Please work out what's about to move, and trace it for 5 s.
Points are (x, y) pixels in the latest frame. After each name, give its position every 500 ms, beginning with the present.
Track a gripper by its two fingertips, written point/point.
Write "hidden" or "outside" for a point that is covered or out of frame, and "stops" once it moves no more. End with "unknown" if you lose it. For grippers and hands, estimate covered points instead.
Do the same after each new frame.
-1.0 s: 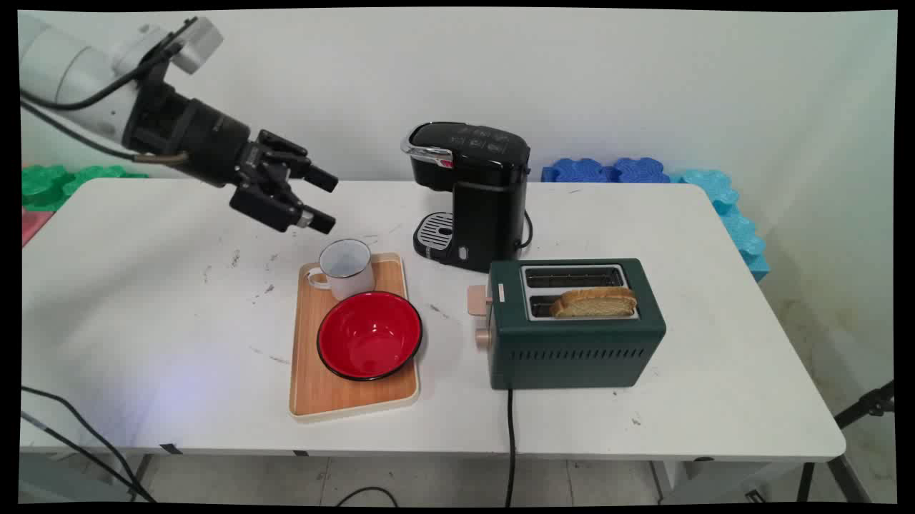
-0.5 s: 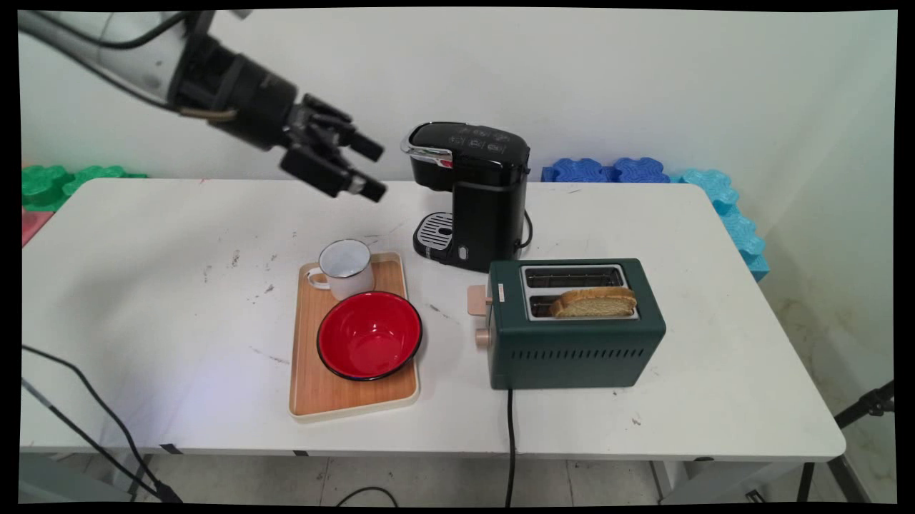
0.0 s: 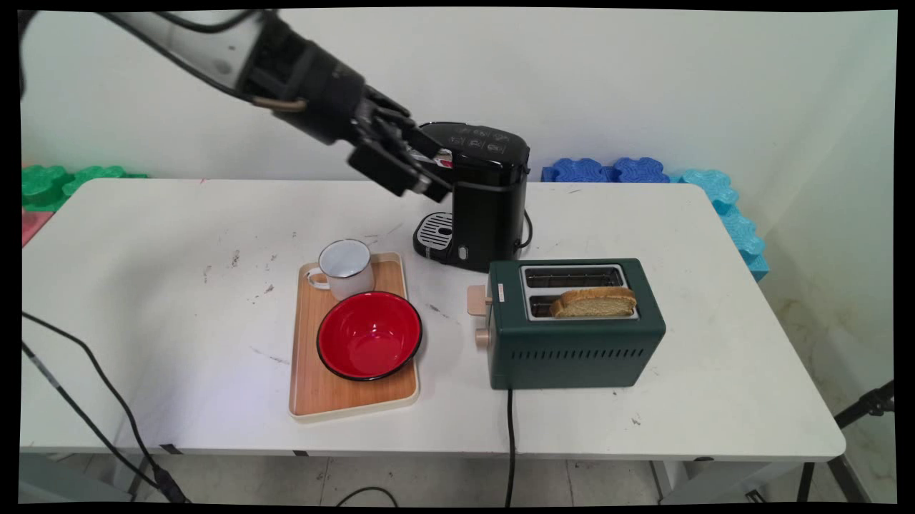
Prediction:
black robot gripper: (445, 193)/(436, 153) (477, 219)/(471, 186) (482, 245)/(485, 229) (476, 255)/(478, 249) (469, 267)/(472, 261) (472, 276)/(475, 270) (473, 283)/(476, 278) (472, 292)/(475, 286) (472, 297)/(475, 291) (473, 302)/(476, 297) (475, 307)/(478, 301)

